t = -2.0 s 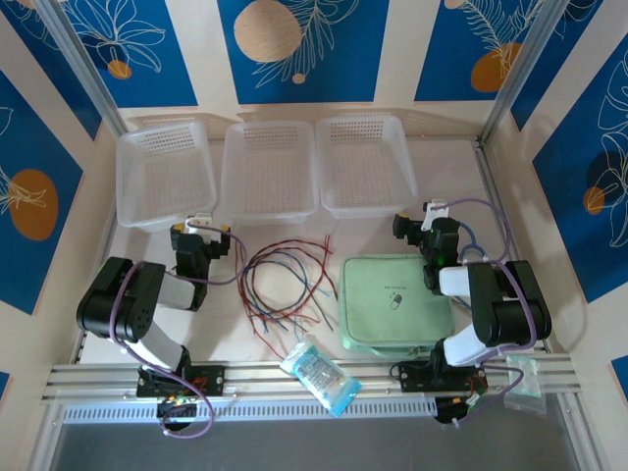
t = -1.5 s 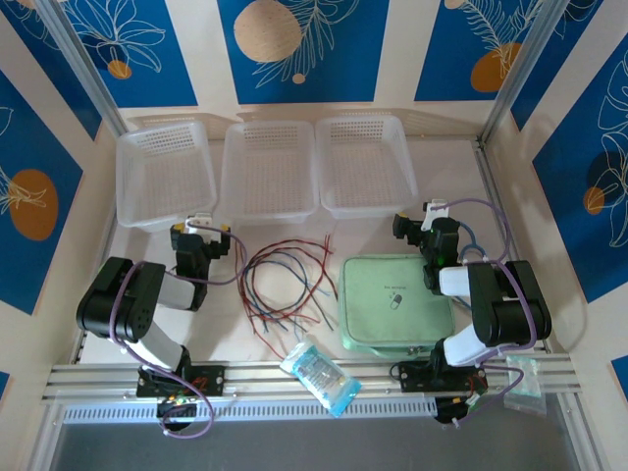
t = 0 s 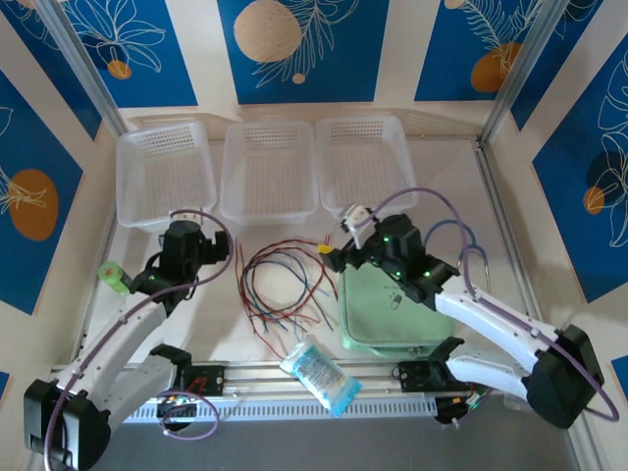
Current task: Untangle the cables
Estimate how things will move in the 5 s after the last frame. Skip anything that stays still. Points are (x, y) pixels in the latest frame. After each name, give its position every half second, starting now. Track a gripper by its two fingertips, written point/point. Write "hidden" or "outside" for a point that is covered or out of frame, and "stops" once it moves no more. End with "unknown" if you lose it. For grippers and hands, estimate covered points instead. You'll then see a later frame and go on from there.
red cable: (271, 286) (271, 286) (271, 286) (271, 286) (271, 286) (271, 286) (270, 285) (266, 279) (268, 256) (276, 243) (278, 237)
black cable: (271, 280) (271, 280) (271, 280) (271, 280) (271, 280) (271, 280) (269, 279) (264, 274) (266, 253) (273, 241) (275, 235)
robot's left gripper: (180, 236)/(218, 234) (194, 268)/(227, 261) (203, 289)/(228, 278) (206, 293)/(229, 280) (204, 293)/(224, 278) (203, 294)/(224, 280) (201, 293)/(222, 278) (196, 277)/(218, 264) (194, 238)/(217, 227) (220, 228)/(233, 221) (235, 222)/(244, 216)
robot's right gripper: (323, 245)/(349, 218) (283, 292)/(287, 272) (268, 306)/(270, 294) (260, 331)/(261, 320) (262, 345)/(262, 335) (262, 345)/(263, 335) (259, 337)/(259, 335) (259, 324)/(259, 324) (253, 268)/(253, 268) (257, 238)/(257, 238) (254, 229)/(255, 229)

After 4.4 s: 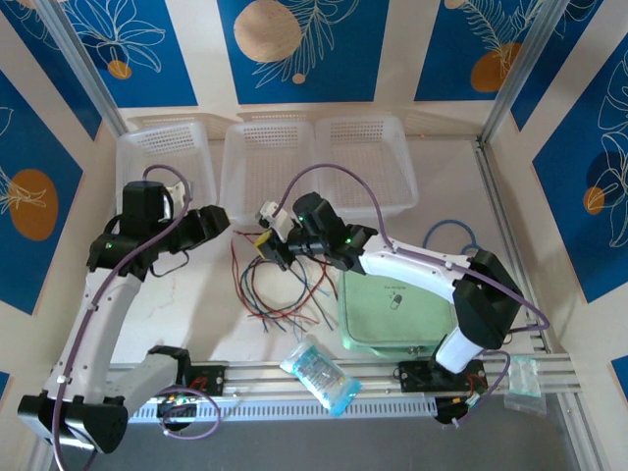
red cable: (276, 244) (278, 237) (278, 236) (276, 222) (286, 187) (315, 135) (352, 125) (373, 110) (486, 201) (479, 163) (415, 140)
black cable: (273, 242) (275, 235) (275, 233) (270, 221) (262, 188) (253, 137) (241, 131) (239, 120) (444, 232) (460, 189) (394, 208)
robot's left gripper: (215, 227)/(228, 219) (232, 224)/(243, 217) (238, 220)/(238, 220) (230, 193)/(230, 193) (226, 141)/(226, 141) (192, 123)/(192, 123) (150, 137)/(150, 137) (113, 147)/(113, 147) (96, 151)/(96, 150) (152, 148)/(158, 143) (272, 167)/(290, 178)
robot's right gripper: (258, 245)/(258, 245) (255, 229)/(255, 229) (254, 229)/(255, 229) (266, 208)/(266, 208) (307, 158)/(307, 158) (394, 120)/(394, 120) (477, 121)/(477, 121) (512, 130)/(512, 130) (535, 141)/(536, 141) (490, 123)/(490, 123) (473, 97)/(473, 97)

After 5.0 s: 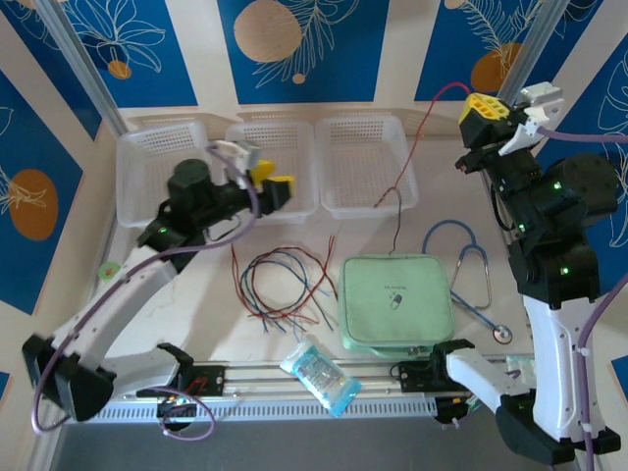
red cable: (415, 140) (386, 157) (376, 157) (347, 157) (343, 150) (340, 143) (338, 136) (346, 131) (356, 123) (361, 119) (416, 106)
black cable: (394, 208) (373, 205) (374, 206) (344, 211) (345, 203) (346, 194) (345, 189) (337, 197) (306, 200) (261, 199) (213, 207)
robot's left gripper: (274, 167)/(292, 179) (349, 194)/(365, 209) (346, 186)/(364, 196) (330, 179)/(350, 187) (334, 199)/(355, 206) (347, 199)/(370, 200) (351, 168)/(372, 167) (361, 157)/(362, 157) (334, 191)/(335, 191) (267, 208)/(268, 209) (214, 211)/(214, 211)
robot's right gripper: (472, 97)/(473, 97) (439, 102)/(439, 102) (421, 99)/(421, 99) (395, 95)/(395, 94) (375, 86)/(375, 86) (367, 78)/(367, 78) (363, 76)/(363, 76) (372, 69)/(372, 69) (449, 48)/(449, 48) (468, 54)/(468, 54) (483, 55)/(483, 55)

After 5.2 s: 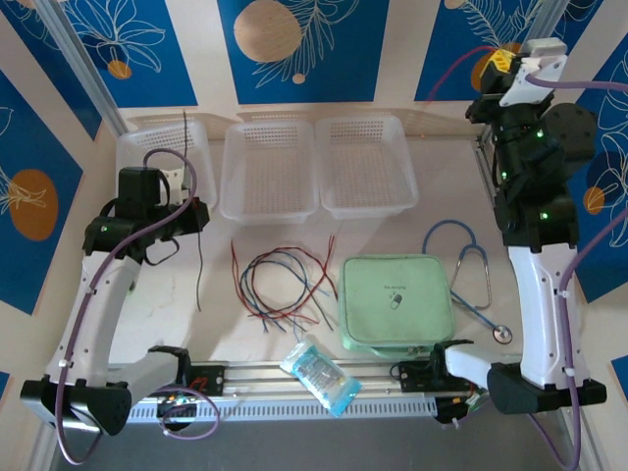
red cable: (439, 101) (474, 218) (481, 241) (481, 241) (481, 241) (481, 241) (481, 241) (479, 240) (471, 227) (439, 175) (396, 131)
black cable: (194, 210) (193, 199) (196, 199) (200, 200) (204, 202) (207, 201) (209, 201) (210, 198) (209, 193) stops
robot's left gripper: (205, 213)/(206, 213) (208, 202)/(209, 202) (211, 200)/(211, 200) (217, 201)/(218, 201) (222, 204)/(223, 204) (227, 205)/(228, 205) (228, 201)/(229, 201) (228, 199)/(229, 199) (227, 188)/(228, 188) (227, 185)/(227, 185) (226, 183)/(227, 183)
robot's right gripper: (501, 55)/(501, 55) (504, 44)/(504, 44) (453, 35)/(453, 35) (464, 171)/(476, 179) (434, 198)/(446, 206) (442, 199)/(452, 210) (447, 209)/(454, 219) (448, 210)/(450, 214) (443, 201)/(443, 201) (430, 147)/(430, 148) (399, 77)/(399, 77)

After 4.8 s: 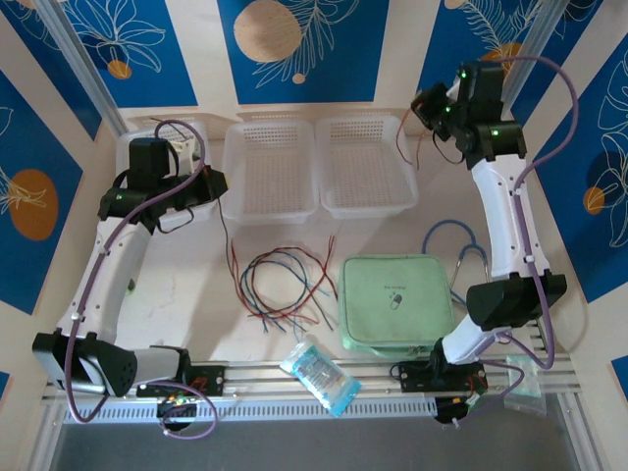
red cable: (413, 136) (371, 124) (368, 166) stops
black cable: (208, 187) (207, 189) (207, 189) (200, 162) (193, 135) (194, 118) (229, 142) (263, 165) (280, 168) stops
robot's left gripper: (227, 183)/(227, 183) (225, 186)/(226, 185) (224, 185)/(225, 185) (213, 162)/(213, 162) (206, 126)/(206, 126) (216, 96)/(217, 96) (267, 121)/(268, 121) (283, 172)/(284, 172) (264, 170)/(289, 167) (254, 152)/(281, 152) (243, 216)/(267, 215)
robot's right gripper: (417, 103)/(417, 103) (370, 90)/(370, 90) (366, 147)/(366, 147) (353, 170)/(353, 170) (352, 168)/(368, 177) (359, 135)/(386, 149) (357, 172)/(385, 185) (354, 183)/(382, 195) (349, 190)/(378, 201) (335, 203)/(363, 208) (319, 232)/(340, 233)

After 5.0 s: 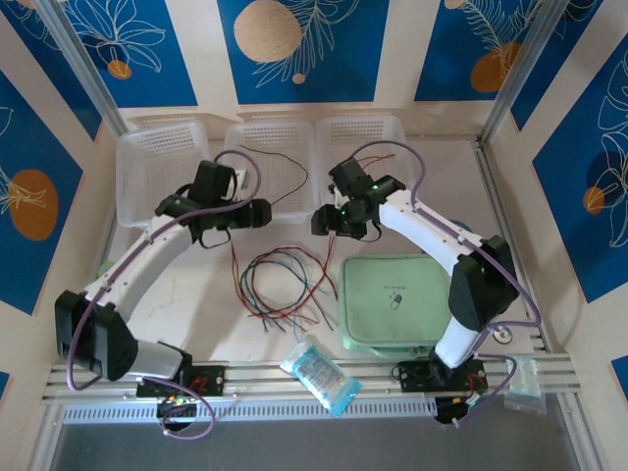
robot's left gripper: (243, 215)/(267, 214) (242, 245)/(264, 241) (241, 245)/(263, 241) (241, 245)/(262, 241) (241, 245)/(262, 241) (241, 245)/(262, 241) (242, 245)/(263, 242) (242, 246)/(263, 242) (244, 238)/(265, 234) (260, 222)/(279, 216) (278, 206)/(290, 200)
robot's right gripper: (319, 231)/(340, 233) (321, 247)/(333, 247) (326, 247)/(336, 246) (326, 245)/(333, 244) (325, 242)/(332, 242) (327, 243)/(333, 243) (329, 245)/(335, 244) (332, 248)/(333, 248) (332, 239)/(332, 239) (325, 235)/(325, 235) (310, 220)/(311, 220)

